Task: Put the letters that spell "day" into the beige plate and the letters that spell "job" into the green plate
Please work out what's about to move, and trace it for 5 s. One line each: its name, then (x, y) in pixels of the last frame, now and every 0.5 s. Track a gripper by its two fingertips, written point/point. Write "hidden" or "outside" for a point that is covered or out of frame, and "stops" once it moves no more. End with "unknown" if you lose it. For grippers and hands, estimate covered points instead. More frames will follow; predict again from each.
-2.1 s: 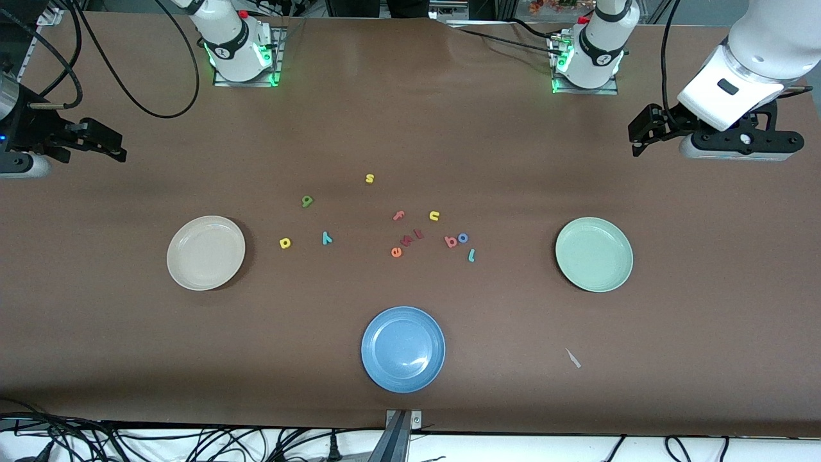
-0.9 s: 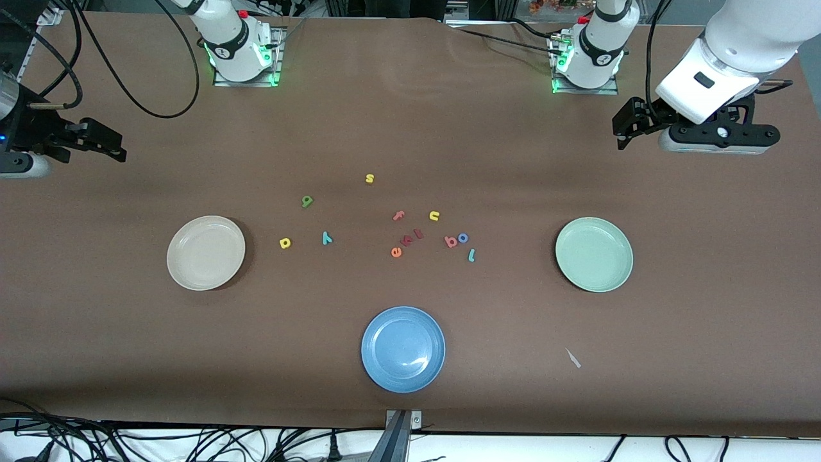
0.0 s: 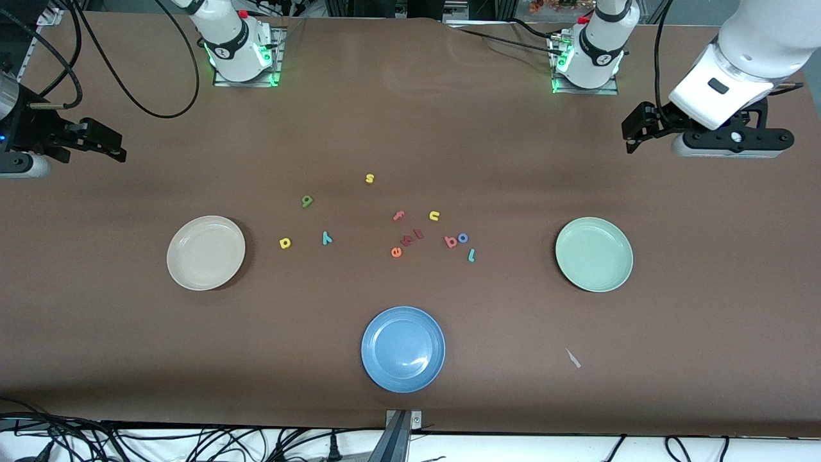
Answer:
robot's left gripper: (630, 148)/(684, 149) (639, 148)/(693, 147) (645, 149)/(699, 148) (645, 148)/(698, 148) (656, 148)/(707, 151) (659, 174)/(707, 176) (662, 185)/(709, 186) (669, 187)/(717, 188) (665, 189)/(713, 190) (663, 190)/(711, 191) (657, 191)/(705, 193)
robot's right gripper: (71, 158)/(122, 158) (71, 158)/(122, 158) (71, 158)/(122, 158) (71, 158)/(122, 158) (73, 157)/(125, 156) (92, 165)/(142, 163) (132, 180)/(179, 174) (170, 192)/(215, 184) (193, 190)/(236, 182) (210, 180)/(251, 179) (237, 175)/(276, 181)

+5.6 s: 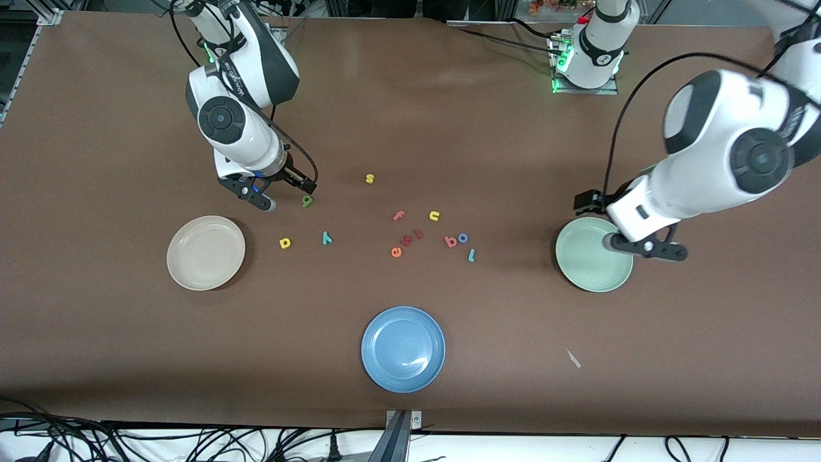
robot's left gripper: (582, 209)/(624, 217) (564, 224)/(605, 233) (517, 239)/(556, 243) (483, 257)/(518, 260) (458, 246)/(487, 248) (466, 251)/(481, 252) (467, 252)/(480, 252) (466, 254)/(478, 255) (466, 253)/(475, 254) (469, 254)/(472, 254) (476, 259)/(479, 259)
robot's right gripper: (277, 170)/(307, 188) (290, 171)/(315, 190) (295, 175)/(319, 194) (296, 182)/(319, 201) (287, 189)/(310, 209) (297, 188)/(318, 210) (294, 188)/(315, 211) (296, 190)/(317, 212) (297, 192)/(316, 213) (300, 196)/(314, 211) (302, 198)/(313, 210)

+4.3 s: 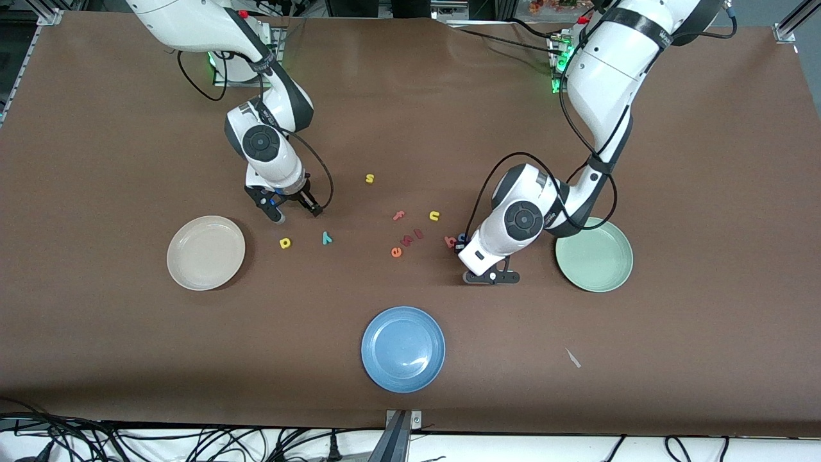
robot's left gripper: (469, 254)/(472, 254) (471, 257)/(474, 257) (499, 266)/(502, 266) (567, 265)/(571, 266) (598, 266)/(601, 267) (586, 260)/(590, 261) (578, 253)/(598, 261) (536, 229)/(570, 246) (488, 213)/(518, 236) (461, 212)/(486, 235) (459, 219)/(481, 243)
robot's right gripper: (299, 194)/(315, 212) (302, 198)/(313, 210) (303, 200)/(312, 210) (305, 202)/(311, 209) (305, 202)/(311, 208) (302, 202)/(308, 209) (277, 202)/(285, 208) (234, 209)/(244, 212) (207, 223)/(217, 225) (191, 237)/(202, 238) (190, 239)/(211, 241)

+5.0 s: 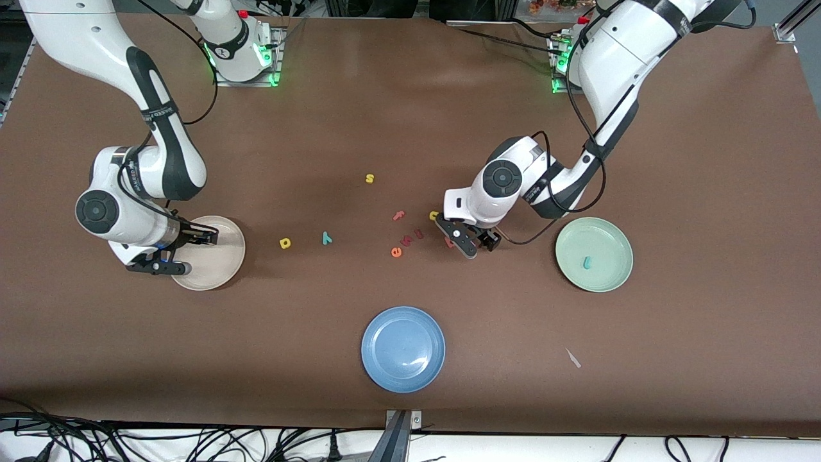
robot's left gripper: (459, 219)/(481, 243) (462, 226)/(475, 240) (458, 228)/(471, 242) (457, 230)/(469, 243) (459, 234)/(465, 240) (470, 231)/(476, 237) (532, 246)/(538, 253) (576, 246)/(582, 253) (578, 235)/(584, 242) (578, 230)/(595, 249) (552, 218)/(579, 243)
robot's right gripper: (189, 240)/(212, 241) (197, 237)/(233, 236) (225, 239)/(260, 233) (248, 250)/(282, 243) (254, 253)/(287, 246) (267, 249)/(299, 241) (271, 248)/(301, 240) (272, 245)/(298, 238) (275, 245)/(295, 240) stops

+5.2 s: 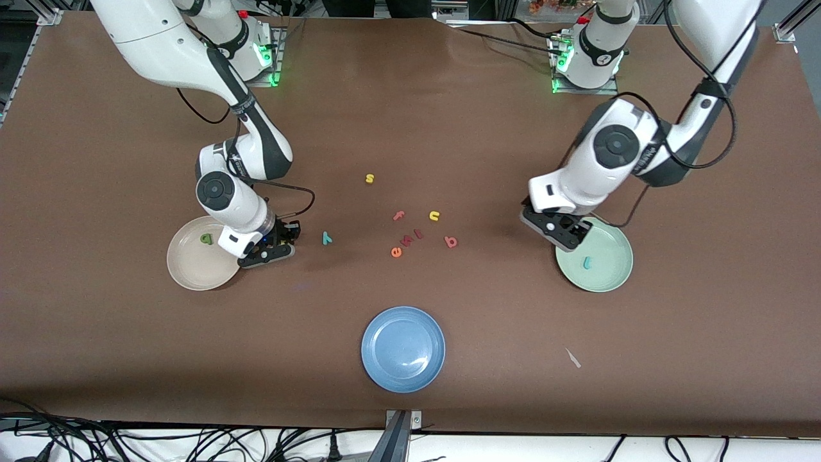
yellow letter a: (285, 243) (278, 246) (244, 252) (217, 249) (216, 248) hidden (216, 248) stops
robot's left gripper: (529, 216)/(561, 238) (463, 214)/(499, 223) (435, 224)/(469, 219) (438, 232)/(470, 223) (441, 232)/(467, 223) (441, 237)/(459, 229) (443, 240)/(457, 234) (445, 240)/(457, 235) (444, 242)/(455, 237) (449, 245)/(457, 242) (465, 245)/(473, 242)
robot's right gripper: (280, 245)/(291, 242) (274, 245)/(284, 243) (238, 253)/(248, 250) (209, 248)/(220, 244) (198, 249)/(226, 238) (216, 245)/(248, 235) (268, 239)/(302, 232) (291, 241)/(324, 237) (301, 244)/(333, 240) (310, 246)/(340, 241) (313, 244)/(339, 240)

